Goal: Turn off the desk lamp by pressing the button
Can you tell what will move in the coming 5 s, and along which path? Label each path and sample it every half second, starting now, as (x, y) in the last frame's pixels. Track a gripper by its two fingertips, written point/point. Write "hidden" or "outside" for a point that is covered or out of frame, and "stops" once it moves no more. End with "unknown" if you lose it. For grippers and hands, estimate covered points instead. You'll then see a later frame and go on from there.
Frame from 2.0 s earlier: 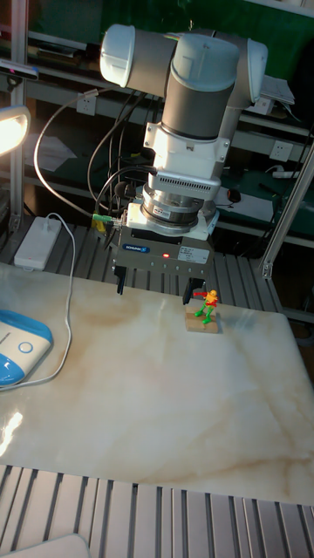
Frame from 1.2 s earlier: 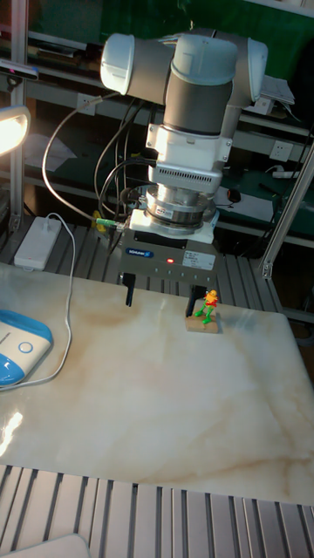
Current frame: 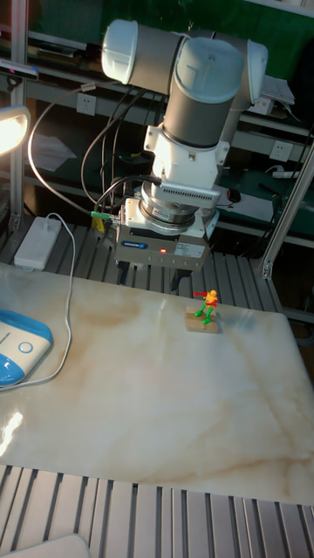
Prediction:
robot gripper: (121, 285)/(173, 291) (123, 286)/(175, 293) (124, 287)/(175, 295) (121, 286)/(172, 295) (112, 284)/(163, 294) (108, 288)/(160, 299) (103, 293)/(156, 305) (97, 298)/(150, 310) (89, 301)/(142, 312) (81, 303)/(134, 314) (71, 306)/(122, 315)

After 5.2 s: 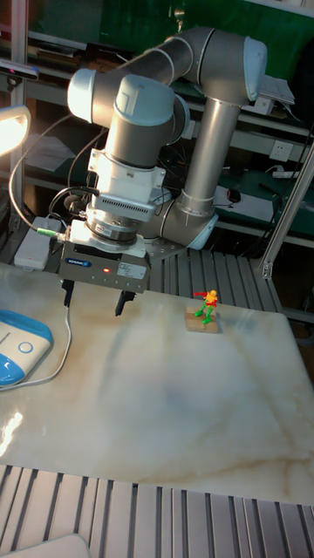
robot gripper: (66, 306)/(117, 316) (58, 310)/(108, 321) (49, 313)/(99, 326) (42, 317)/(91, 332) (40, 324)/(89, 339) (38, 330)/(88, 345) (34, 330)/(83, 346) (31, 327)/(79, 343) (33, 325)/(81, 342) (34, 323)/(82, 340) (35, 326)/(82, 342)

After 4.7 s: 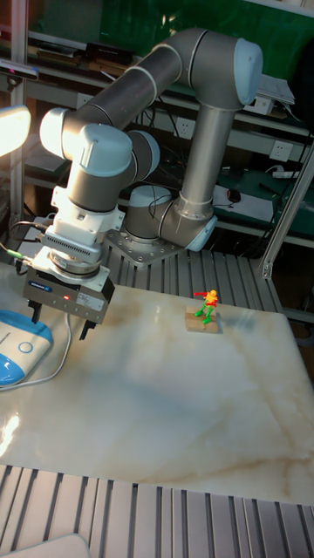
robot gripper: (35, 323)/(82, 339) (34, 328)/(82, 344) (31, 334)/(80, 349) (30, 339)/(78, 353) (29, 342)/(77, 356) (27, 345)/(75, 358) (25, 347)/(73, 360) (25, 349)/(73, 362) (25, 350)/(73, 363) stops

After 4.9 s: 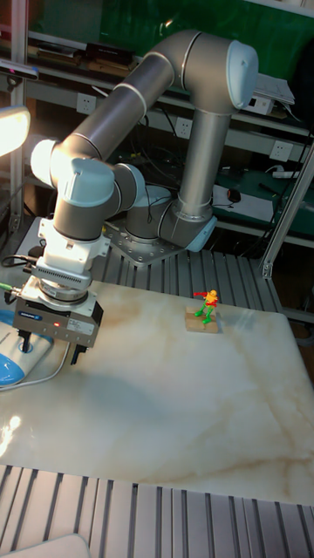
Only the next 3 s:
robot gripper: (25, 352)/(73, 364) (25, 353)/(73, 365) (25, 353)/(74, 365) (36, 350)/(85, 361) (53, 345)/(102, 355) (68, 341)/(117, 350) (74, 338)/(123, 346)

